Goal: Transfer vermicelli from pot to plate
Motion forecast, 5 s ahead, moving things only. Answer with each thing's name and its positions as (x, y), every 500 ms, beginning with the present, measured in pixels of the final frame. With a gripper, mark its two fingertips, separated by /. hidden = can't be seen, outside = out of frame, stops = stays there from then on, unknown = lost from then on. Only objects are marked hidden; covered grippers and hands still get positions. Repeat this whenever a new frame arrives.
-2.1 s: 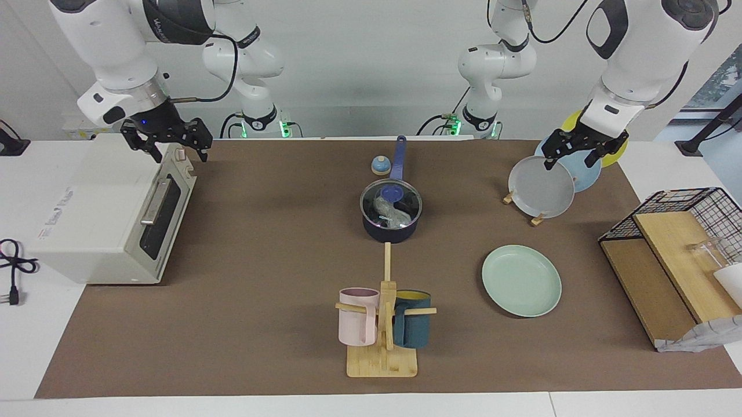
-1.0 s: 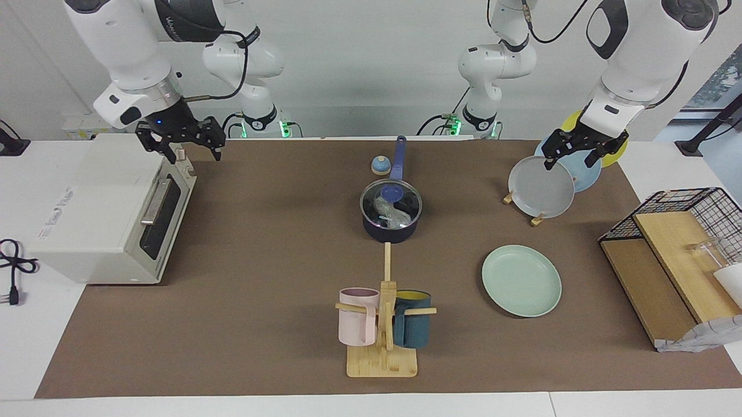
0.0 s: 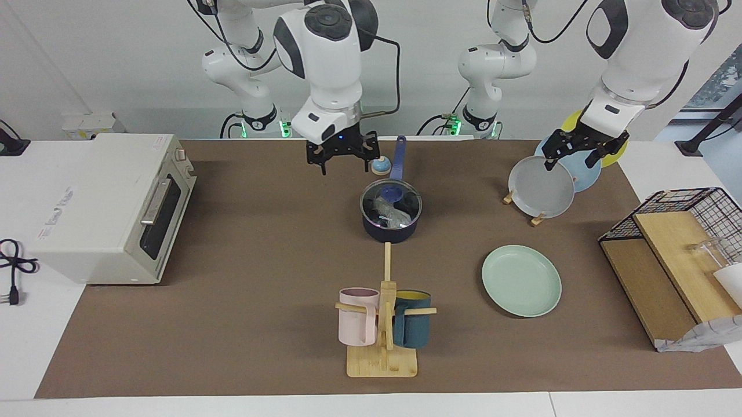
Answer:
robot's right gripper: (340, 176)/(378, 174) (371, 188)/(406, 185) (372, 200)/(406, 198) (371, 201)/(403, 200) (375, 199)/(407, 197) (375, 199)/(406, 197) (379, 199)/(405, 197) stops

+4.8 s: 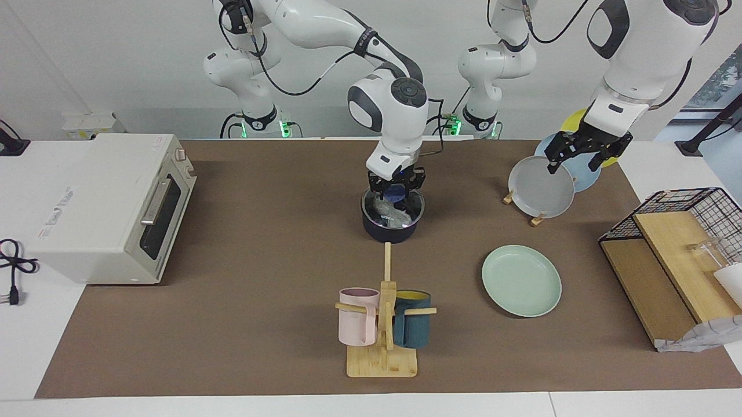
glass lid with blue knob: (393, 204) (367, 213) (306, 241) (262, 261) (244, 275) stops
white vermicelli bundle: (392, 213) (392, 213) (392, 213) (392, 213) (393, 214) (394, 215) (398, 211) (435, 209) (497, 234) (530, 262) (524, 271)
robot's left gripper: (554, 171)/(593, 167) (554, 171)/(592, 168) (489, 182)/(525, 178) (388, 208)/(419, 205) (379, 215)/(409, 211) (383, 219)/(402, 217) (395, 216)/(400, 215) (433, 201)/(439, 200) (539, 237)/(545, 236) (533, 266)/(538, 266) (528, 273)/(533, 273)
robot's right gripper: (382, 197)/(405, 195) (355, 206)/(380, 203) (294, 233)/(320, 227) (240, 259)/(265, 250) (226, 276)/(251, 268) (229, 280)/(253, 272) (221, 279)/(256, 267) (208, 246)/(246, 236) (193, 195)/(234, 188) (178, 181)/(220, 177) (173, 178)/(215, 175)

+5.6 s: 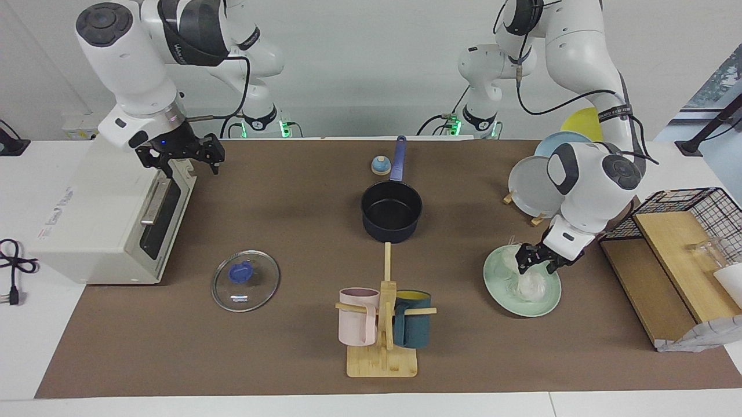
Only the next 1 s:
robot's left gripper: (525, 273)/(550, 272) (555, 211)/(594, 209) (548, 165)/(586, 161)

